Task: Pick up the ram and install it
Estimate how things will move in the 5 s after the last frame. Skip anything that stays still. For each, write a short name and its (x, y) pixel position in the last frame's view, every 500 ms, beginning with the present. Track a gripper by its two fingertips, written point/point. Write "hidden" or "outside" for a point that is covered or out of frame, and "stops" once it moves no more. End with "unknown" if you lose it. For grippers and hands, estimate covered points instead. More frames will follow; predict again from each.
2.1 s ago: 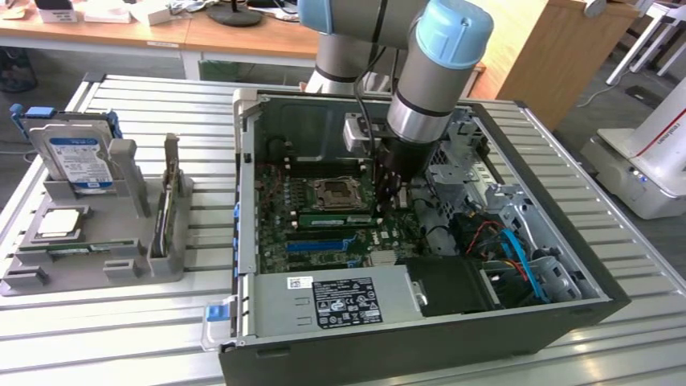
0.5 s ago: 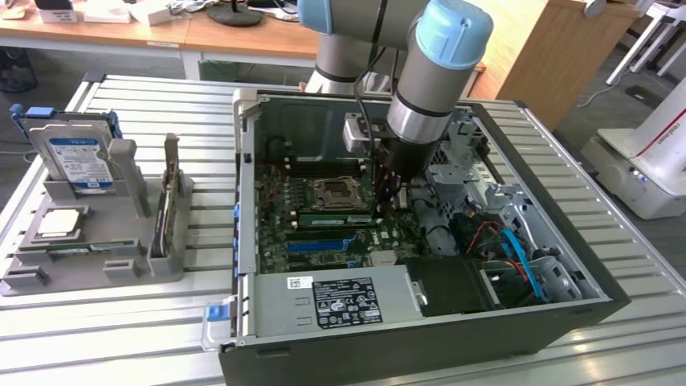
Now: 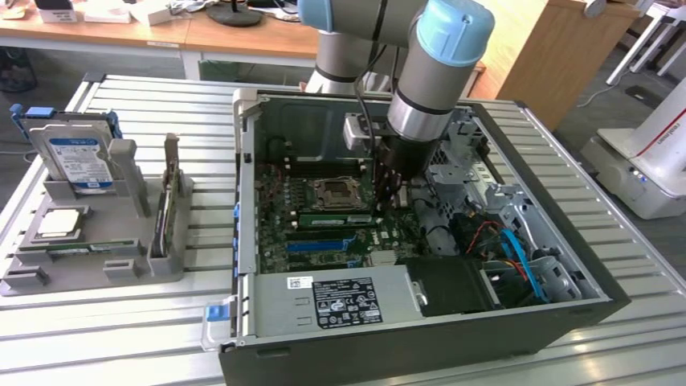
robot gripper: (376, 216)/(376, 211) (377, 214)/(377, 209) (377, 212)/(377, 208) (377, 212)/(377, 208) (375, 212)/(375, 208) (371, 212)/(371, 208) (367, 212)/(367, 208) (361, 212)/(361, 208) (355, 212)/(355, 208) (350, 212)/(350, 208) (345, 212)/(345, 208)

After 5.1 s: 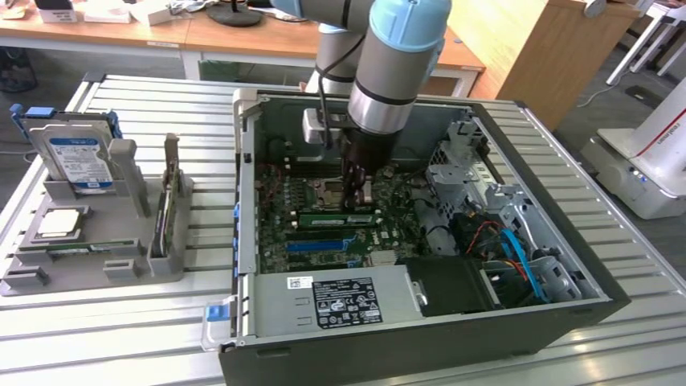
robot gripper: (344, 212)/(344, 208) (339, 212)/(339, 208) (334, 212)/(334, 208) (330, 212)/(330, 208) stops

